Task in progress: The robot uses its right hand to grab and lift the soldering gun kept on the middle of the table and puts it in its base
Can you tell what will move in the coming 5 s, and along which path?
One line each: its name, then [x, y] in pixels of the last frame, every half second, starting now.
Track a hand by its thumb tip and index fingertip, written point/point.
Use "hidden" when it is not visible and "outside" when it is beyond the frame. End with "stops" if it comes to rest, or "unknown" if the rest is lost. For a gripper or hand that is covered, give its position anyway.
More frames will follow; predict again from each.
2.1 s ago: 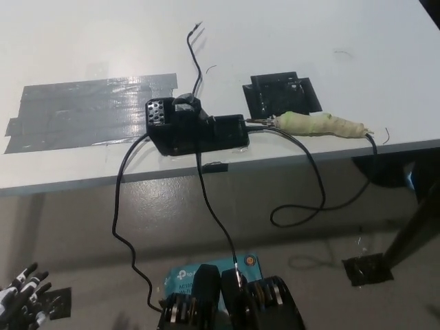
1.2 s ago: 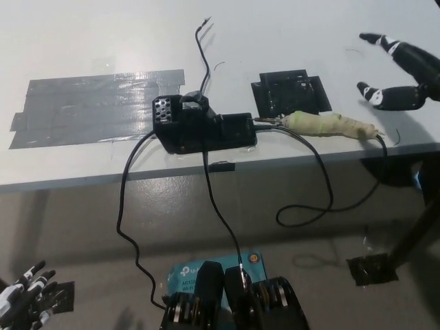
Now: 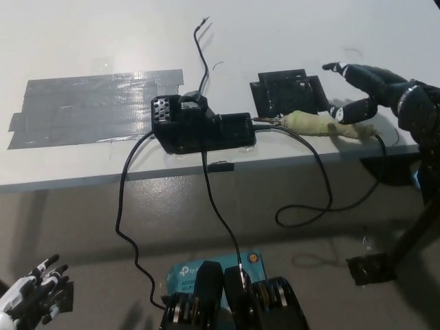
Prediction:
soldering iron with yellow taped handle: [320, 124] [320, 124] [320, 124] [320, 124] [329, 129] [322, 133] [330, 136] [330, 136] [330, 135] [330, 130] [330, 123]
left robot hand: [57, 256]/[67, 267] [64, 253]/[72, 263] [71, 252]/[80, 262] [78, 250]/[86, 261] [91, 252]/[98, 262] [95, 256]/[101, 266] [94, 264]/[99, 268] [80, 257]/[99, 268] [79, 256]/[99, 267] [80, 255]/[102, 267] [86, 249]/[108, 260]
right robot hand: [330, 109]/[324, 67] [321, 134]/[322, 92] [342, 139]/[338, 99] [302, 146]/[301, 108] [314, 149]/[313, 112] [302, 149]/[300, 115] [314, 148]/[314, 114] [324, 144]/[323, 117] [327, 148]/[324, 115] [335, 144]/[327, 113] [333, 137]/[328, 102]

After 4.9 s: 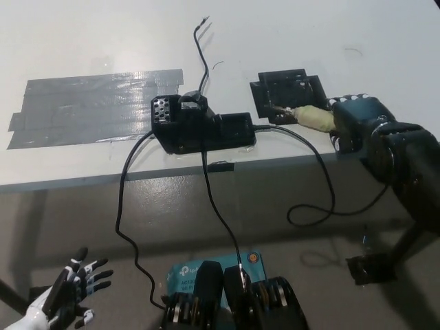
soldering iron with yellow taped handle: [329, 124] [332, 119] [331, 120] [332, 124] [332, 128] [333, 130] [362, 130] [358, 124] [343, 97] [314, 57] [290, 61]
left robot hand: [85, 250]/[107, 261] [96, 244]/[117, 255] [106, 243]/[128, 254] [111, 243]/[134, 255] [117, 247]/[139, 260] [120, 248]/[144, 261] [121, 256]/[144, 268] [122, 260]/[144, 273] [121, 263]/[143, 276] [124, 264]/[145, 278] [125, 261]/[146, 274]
right robot hand: [333, 139]/[328, 103] [331, 129]/[329, 97] [329, 137]/[329, 100] [329, 142]/[330, 104] [329, 143]/[335, 110] [333, 142]/[338, 109] [363, 144]/[366, 113] [360, 137]/[359, 107] [350, 112]/[343, 83] [325, 73]/[309, 40] [304, 79]/[278, 43]

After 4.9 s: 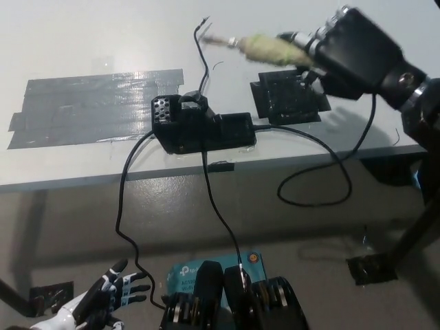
soldering iron with yellow taped handle: [291, 55] [286, 84] [287, 76] [287, 78] [274, 86] [271, 90] [270, 94] [263, 99] [265, 102] [261, 98] [253, 99]
left robot hand: [125, 261]/[146, 275] [126, 258]/[146, 270] [128, 258]/[148, 270] [129, 257]/[149, 268] [130, 255]/[150, 266] [130, 253]/[150, 264] [132, 254]/[152, 264] [137, 257]/[157, 268] [142, 256]/[162, 268] [147, 257]/[167, 268] [152, 258]/[172, 268]
right robot hand: [304, 74]/[278, 36] [307, 99]/[276, 69] [310, 90]/[277, 61] [309, 91]/[277, 64] [294, 99]/[263, 72] [292, 102]/[260, 75] [290, 106]/[256, 79] [283, 112]/[251, 85] [283, 115]/[252, 87] [278, 109]/[250, 85] [271, 108]/[246, 86]

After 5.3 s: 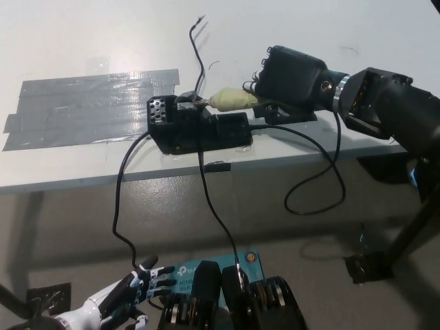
soldering iron with yellow taped handle: [248, 99] [245, 97] [234, 92] [226, 90] [216, 86] [220, 86] [226, 88] [227, 91] [229, 89] [234, 84] [230, 82]
left robot hand: [155, 258]/[174, 268] [164, 257]/[181, 266] [169, 257]/[186, 265] [178, 258]/[195, 268] [183, 260]/[199, 269] [185, 261]/[200, 271] [185, 262]/[200, 272] [183, 265]/[199, 275] [174, 272]/[190, 284] [155, 285]/[172, 297] [153, 288]/[169, 300]
right robot hand: [267, 108]/[244, 87] [264, 106]/[241, 85] [251, 99]/[230, 81] [242, 94]/[220, 77] [228, 88]/[204, 73] [225, 89]/[198, 67] [227, 92]/[198, 64] [231, 97]/[201, 66] [243, 95]/[204, 52] [267, 67]/[227, 17] [414, 112]/[387, 64]

